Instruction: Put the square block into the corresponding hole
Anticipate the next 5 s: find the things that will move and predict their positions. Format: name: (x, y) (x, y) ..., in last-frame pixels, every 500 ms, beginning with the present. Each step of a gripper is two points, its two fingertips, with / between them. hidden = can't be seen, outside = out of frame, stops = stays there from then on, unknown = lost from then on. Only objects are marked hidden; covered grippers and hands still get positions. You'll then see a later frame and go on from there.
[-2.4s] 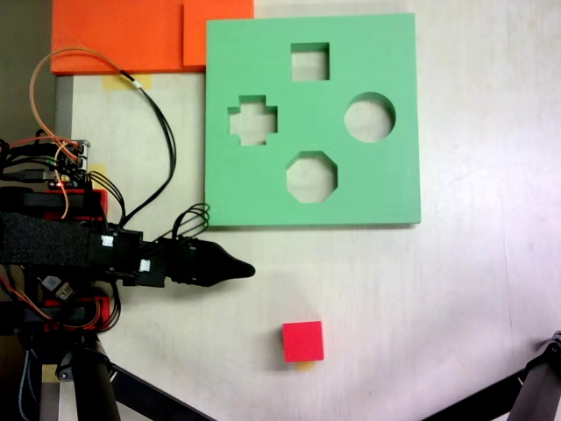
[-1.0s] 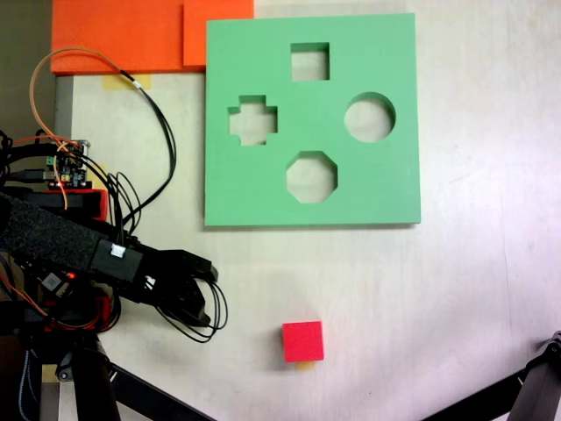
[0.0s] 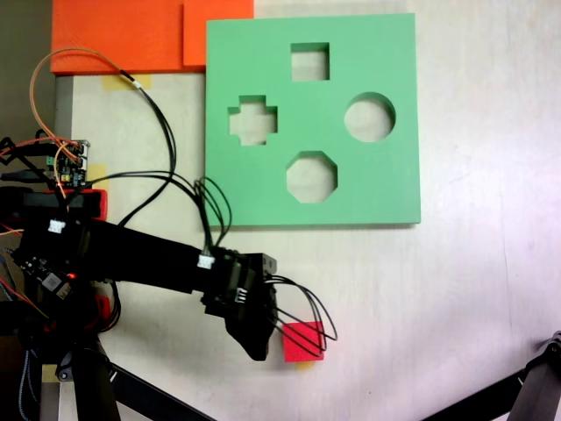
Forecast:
red square block: (302, 341) (303, 341) (303, 340) (303, 337) (302, 322) (295, 318) (291, 291) (287, 256) (294, 181) (304, 95) (306, 67)
black robot gripper: (260, 359)/(273, 300) (275, 364)/(283, 306) (289, 370)/(294, 312) (299, 374)/(301, 315) (300, 348)/(300, 302) (294, 340)/(294, 298) (289, 314)/(289, 269) (284, 281)/(284, 233) (289, 206)/(289, 158) (297, 120)/(297, 73) (298, 91)/(298, 46)

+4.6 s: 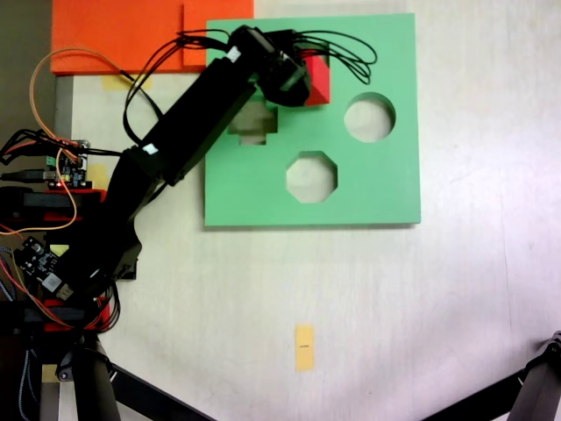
red square block: (306, 78) (306, 64) (307, 54) stops
black robot gripper: (299, 103)/(299, 56) (298, 88)/(298, 44) (297, 79)/(298, 35) (297, 75)/(298, 32) (306, 83)/(304, 36) (310, 95)/(306, 34) (306, 131)/(299, 69) (304, 201)/(296, 168) (302, 272)/(294, 268) (259, 245)/(256, 246) (256, 247)/(253, 247)

